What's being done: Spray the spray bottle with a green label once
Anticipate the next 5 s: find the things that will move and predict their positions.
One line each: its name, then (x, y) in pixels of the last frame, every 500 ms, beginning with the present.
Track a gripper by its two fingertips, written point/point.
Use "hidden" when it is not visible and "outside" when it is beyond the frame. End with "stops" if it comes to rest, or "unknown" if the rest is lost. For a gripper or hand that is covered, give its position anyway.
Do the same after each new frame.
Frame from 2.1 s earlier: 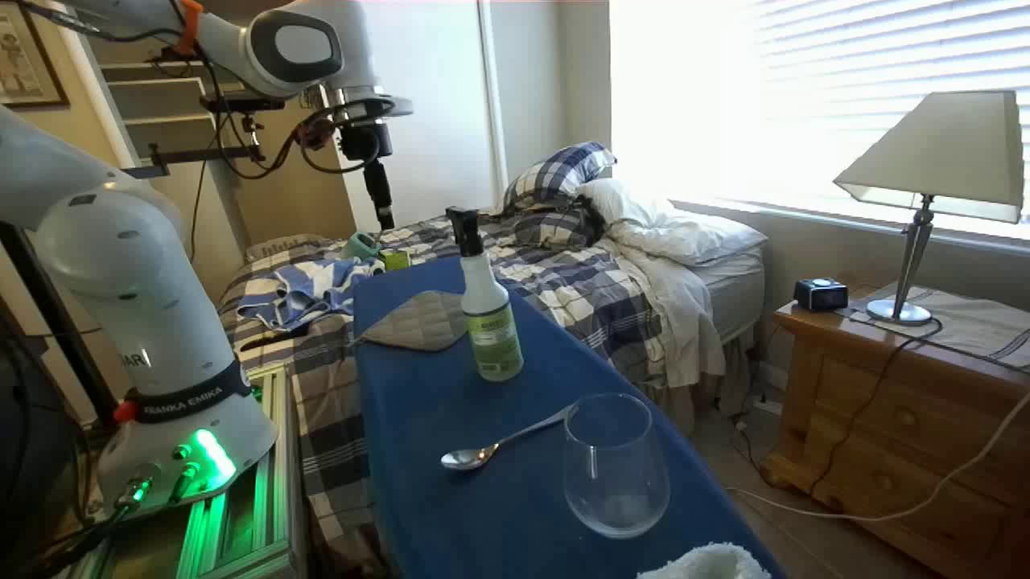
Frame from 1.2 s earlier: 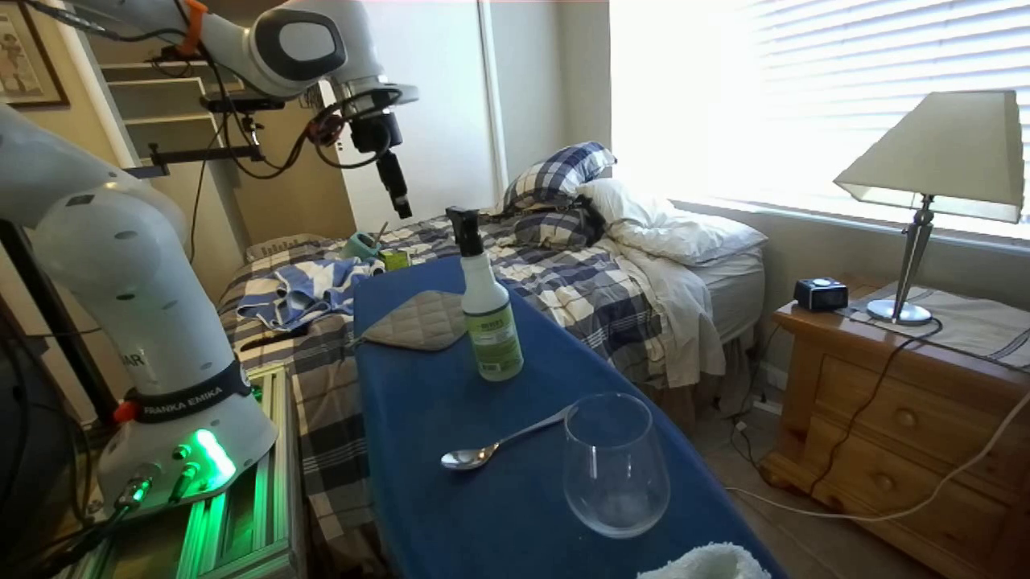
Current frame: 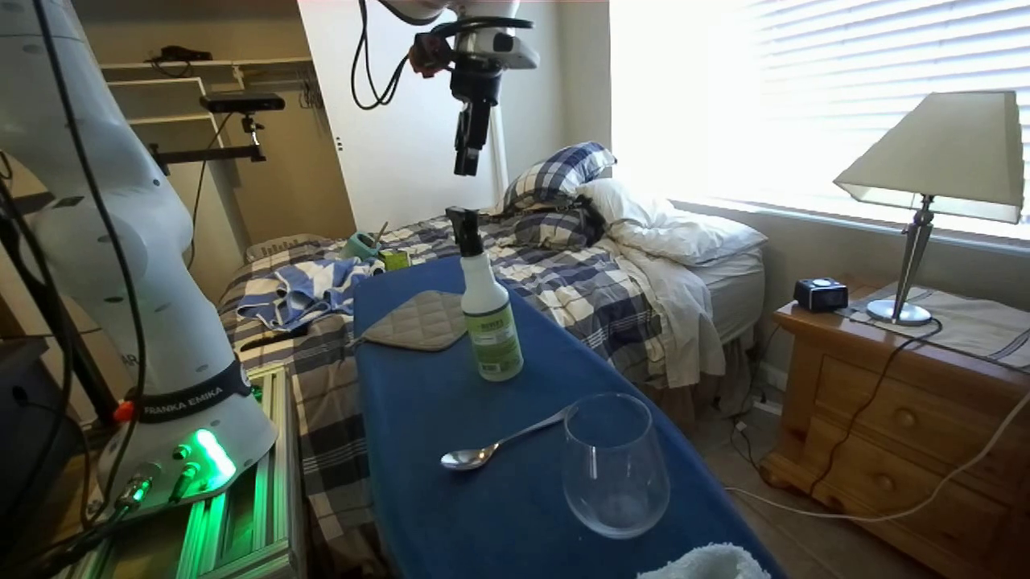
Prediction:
gripper: (468, 174)/(461, 175) (469, 181)/(456, 180) (477, 195)/(465, 192) (485, 209)/(473, 206) (480, 202)/(466, 203) (482, 211)/(468, 210) (483, 217)/(469, 215) (482, 225)/(469, 223) (473, 231)/(463, 229) (459, 239)/(452, 236) (452, 243)/(446, 239)

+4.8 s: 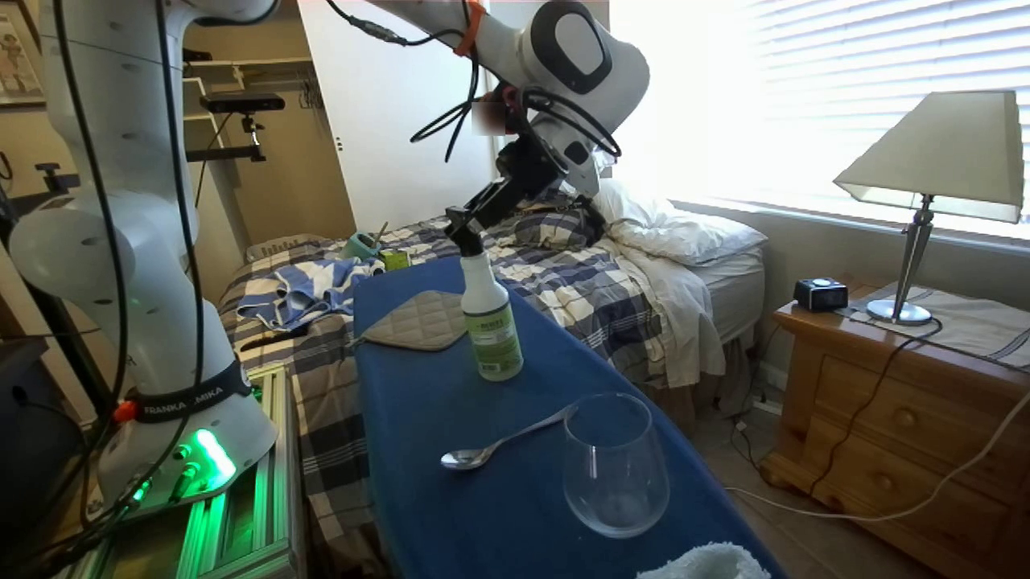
gripper: (454, 242)/(448, 238) (451, 245)/(446, 241) (456, 245)/(450, 241) (460, 246)/(453, 242) (458, 247)/(452, 244) (456, 249)/(451, 246) (454, 252)/(451, 250) (456, 251)/(452, 249) (467, 245)/(459, 241) (477, 235)/(466, 232) (506, 199)/(486, 197)

